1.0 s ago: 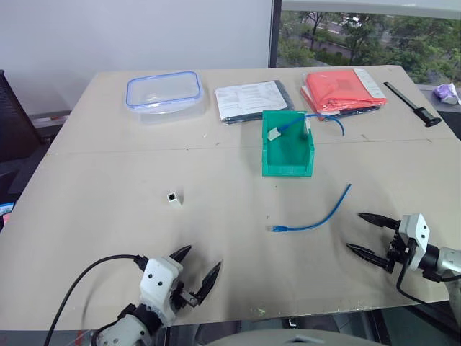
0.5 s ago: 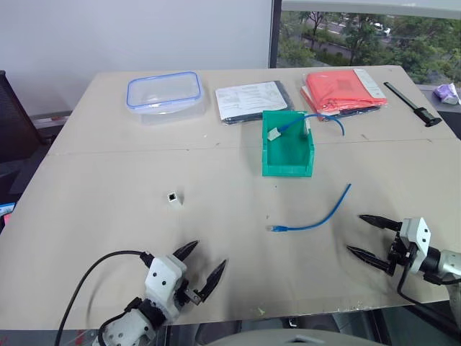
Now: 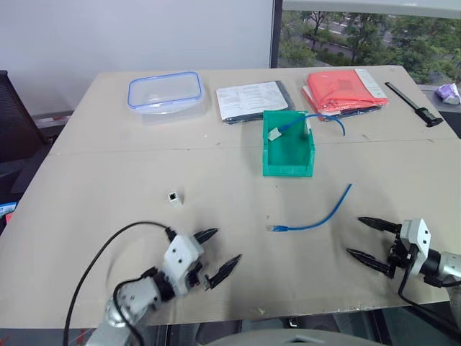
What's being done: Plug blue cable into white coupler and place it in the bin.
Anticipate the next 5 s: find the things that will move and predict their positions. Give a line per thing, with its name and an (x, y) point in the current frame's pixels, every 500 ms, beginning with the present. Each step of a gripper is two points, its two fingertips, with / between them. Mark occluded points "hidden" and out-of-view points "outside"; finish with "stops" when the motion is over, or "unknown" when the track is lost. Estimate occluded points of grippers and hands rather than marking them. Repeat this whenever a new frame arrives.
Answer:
blue ethernet cable: (318, 223) (318, 223) (318, 223) (320, 223) (336, 177) (336, 180) (338, 174) (339, 167) (333, 162) (332, 161) (310, 146)
white coupler: (174, 200) (174, 200) (174, 200) (174, 200) (174, 200) (174, 200) (174, 200) (174, 200) (174, 200) (173, 199) (244, 188)
left gripper: (218, 229)/(242, 254) (258, 216)/(269, 248) (279, 209)/(283, 241) (279, 226)/(282, 231) (311, 191)/(313, 195) (315, 194)/(316, 197) (269, 203)/(281, 211) (224, 212)/(246, 225) (166, 211)/(195, 211) (165, 200)/(180, 196) (243, 185)/(252, 187)
right gripper: (357, 218)/(346, 249) (344, 217)/(340, 259) (342, 222)/(339, 267) (346, 216)/(336, 252) (319, 203)/(312, 218) (317, 187)/(314, 191) (316, 182)/(313, 185) (316, 176)/(312, 180) (309, 173)/(306, 176) (306, 172)/(303, 175) (278, 169)/(274, 173)

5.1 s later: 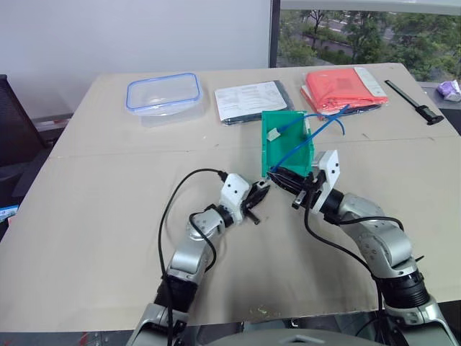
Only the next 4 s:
blue ethernet cable: (305, 143) (306, 144) (310, 145) (313, 146) (315, 148) (317, 150) (305, 146) (307, 141) (312, 131)
white coupler: (262, 185) (266, 185) (267, 186) (267, 187) (268, 187) (269, 187) (267, 190) (266, 185) (267, 174)
left gripper: (261, 182)/(270, 186) (265, 180)/(274, 186) (266, 180)/(275, 187) (267, 180)/(275, 188) (268, 180)/(276, 188) (270, 180)/(277, 188) (266, 183)/(275, 191) (262, 187)/(275, 198) (257, 191)/(277, 205)
right gripper: (272, 168)/(267, 173) (271, 170)/(266, 175) (272, 171)/(266, 177) (274, 173)/(267, 180) (275, 174)/(269, 180) (277, 175)/(271, 182) (272, 177)/(266, 183) (272, 171)/(265, 178) (272, 160)/(264, 167)

